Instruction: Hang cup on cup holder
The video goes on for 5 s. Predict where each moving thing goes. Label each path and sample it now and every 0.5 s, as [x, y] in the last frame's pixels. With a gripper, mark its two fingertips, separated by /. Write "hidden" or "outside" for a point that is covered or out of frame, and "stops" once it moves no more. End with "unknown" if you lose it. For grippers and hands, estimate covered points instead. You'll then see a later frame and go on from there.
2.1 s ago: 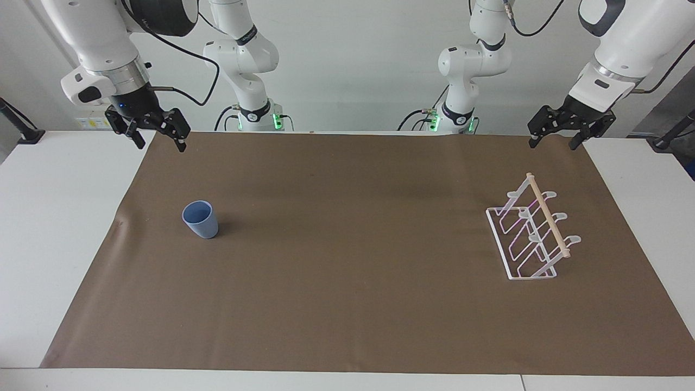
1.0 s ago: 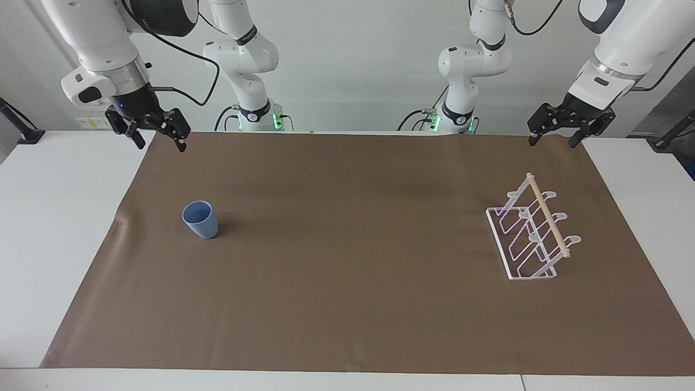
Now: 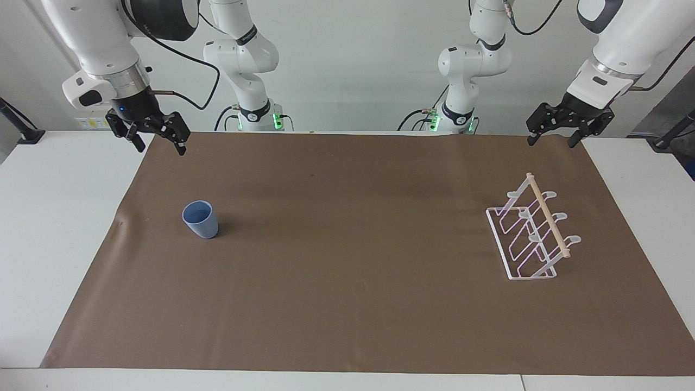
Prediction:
blue plastic cup: [200, 219] [200, 219] [200, 219] [200, 219] [200, 219] [200, 219] [200, 219] [202, 220] [204, 220] [221, 222] [250, 223]
robot's right gripper: [144, 150]/[182, 153] [160, 177]/[195, 179] [176, 193]/[210, 195] [188, 206]/[221, 206] [195, 212]/[227, 211] [199, 213]/[228, 212] [206, 214]/[227, 214] [215, 215]/[217, 215] [215, 215]/[217, 215] [224, 216]/[226, 216] [259, 215]/[261, 214]

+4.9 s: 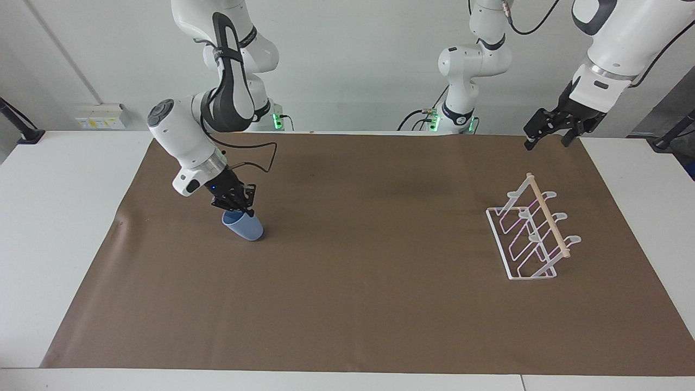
blue plastic cup: [242, 224] [273, 222] [308, 208] [341, 193] [370, 179] [393, 165] [404, 158] stops
robot's left gripper: [530, 147]/[565, 144] [521, 149]/[546, 140] [498, 146]/[506, 133] [474, 149]/[468, 128] [446, 162]/[440, 137] [426, 175]/[419, 149] [424, 179]/[416, 152] [419, 177]/[412, 153] stops
robot's right gripper: [250, 216]/[251, 215] [279, 211]/[280, 210] [308, 196]/[309, 195] [336, 181]/[337, 180] [362, 167]/[363, 166] [389, 151]/[389, 150] [398, 144]/[399, 143] [400, 142]/[401, 140] [398, 143]/[399, 142] [398, 144]/[399, 142] [390, 154]/[399, 136]

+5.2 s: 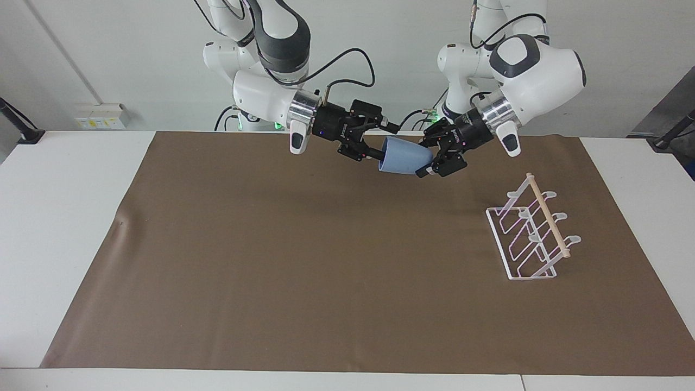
blue plastic cup: [406, 156] [429, 169] [466, 178] [512, 193] [550, 233] [559, 241] [550, 240] [543, 238] [525, 249] stops
robot's left gripper: [420, 175]/[414, 155] [442, 183]/[439, 165] [484, 188]/[486, 172] [526, 200]/[532, 184] [565, 240]/[574, 223] [572, 248]/[582, 232] [561, 249]/[572, 232] [553, 247]/[565, 230] [547, 245]/[562, 226] [548, 244]/[565, 224] [548, 236]/[570, 219]
robot's right gripper: [386, 156]/[398, 132] [380, 162]/[394, 137] [362, 171]/[384, 145] [340, 183]/[368, 158] [298, 187]/[330, 164] [249, 181]/[285, 162] [209, 168]/[248, 155] [179, 154]/[220, 147] [173, 163]/[211, 159] [172, 156]/[210, 153] [167, 149]/[206, 146]

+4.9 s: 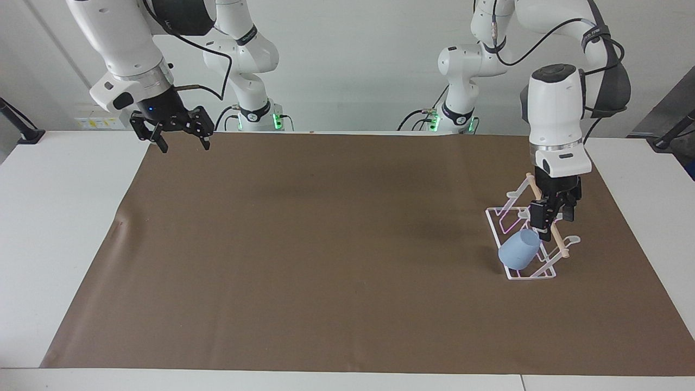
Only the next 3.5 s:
robot's left gripper: [548, 239]/[569, 221] [545, 201]/[576, 188] [530, 176]/[564, 168] [540, 155]/[579, 152] [534, 153]/[573, 152] [521, 145]/[559, 145] [526, 143]/[563, 143] [526, 142]/[565, 143]

